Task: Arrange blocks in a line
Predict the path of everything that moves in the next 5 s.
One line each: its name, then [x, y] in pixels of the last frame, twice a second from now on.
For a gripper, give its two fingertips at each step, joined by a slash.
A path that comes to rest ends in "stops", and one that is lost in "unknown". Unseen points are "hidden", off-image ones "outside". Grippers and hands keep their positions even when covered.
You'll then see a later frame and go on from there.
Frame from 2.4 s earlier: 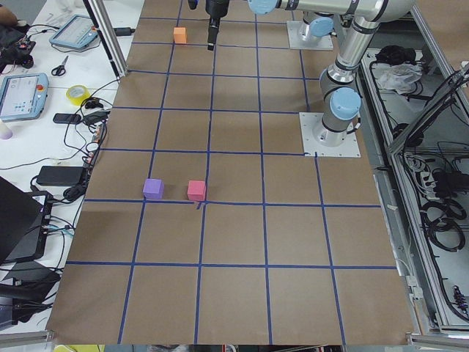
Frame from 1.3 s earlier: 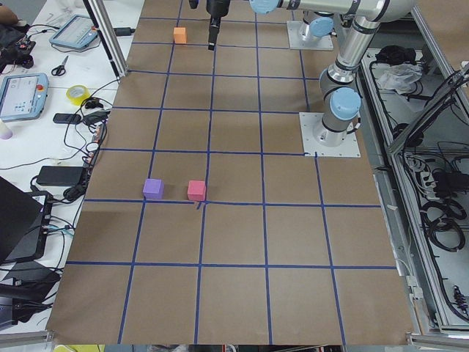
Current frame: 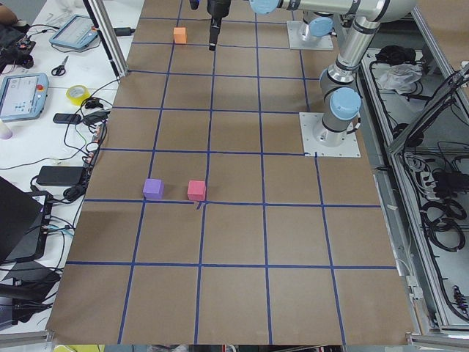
orange block: [180, 35] [180, 35] [180, 35] [180, 35] [179, 35] [179, 35] [179, 35] [181, 47] [182, 58] [185, 67] [190, 73]
robot's right gripper: outside outside [190, 16]/[190, 7] [182, 30]/[183, 21] [180, 35]/[181, 26] [181, 39]/[181, 30] [179, 39]/[180, 34] [178, 42]/[179, 37] [183, 64]/[184, 58] [189, 78]/[189, 72] [191, 78]/[191, 72]

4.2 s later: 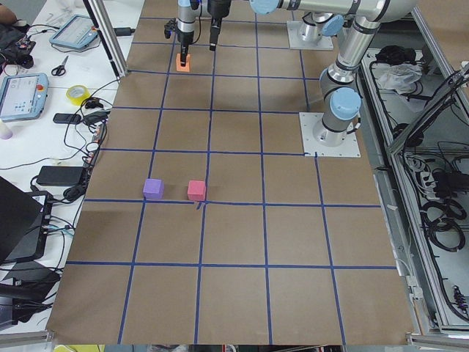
orange block: [183, 63] [188, 70] [191, 74] stops
robot's left gripper: [212, 51]/[214, 37] [212, 51]/[214, 37] [212, 51]/[214, 37] [212, 51]/[214, 37] [215, 52]/[217, 38] [215, 52]/[216, 39] [192, 67]/[192, 52] [173, 79]/[172, 64] [174, 75]/[173, 62] [186, 73]/[184, 60] [189, 77]/[188, 64]
robot's right gripper: [185, 74]/[186, 68] [191, 78]/[191, 72] [191, 79]/[191, 72] [190, 77]/[191, 66] [190, 45]/[191, 35] [210, 10]/outside outside outside outside outside outside

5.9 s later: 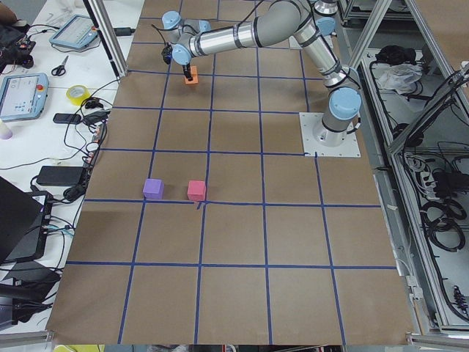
orange block: [191, 75] [179, 90] [168, 106] [162, 128] [163, 157] [164, 181] [168, 182] [171, 183] [172, 186] stops
robot's left gripper: [191, 81]/[190, 74] [180, 84]/[179, 76] [164, 106]/[163, 98] [160, 145]/[161, 135] [163, 176]/[165, 165] [162, 188]/[164, 177] [167, 189]/[169, 178] [169, 191]/[171, 180] [172, 193]/[174, 183] [171, 195]/[173, 184] [172, 199]/[174, 188]

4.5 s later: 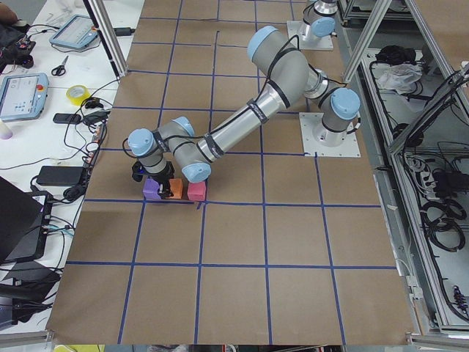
robot's left gripper: [171, 195]/[173, 184] [172, 199]/[174, 188] [172, 198]/[174, 187] [171, 196]/[173, 185] [171, 197]/[173, 186] [172, 198]/[174, 185] [164, 194]/[168, 174] [161, 151]/[166, 132] [187, 99]/[192, 80] [195, 69]/[199, 53] [208, 59]/[209, 44]

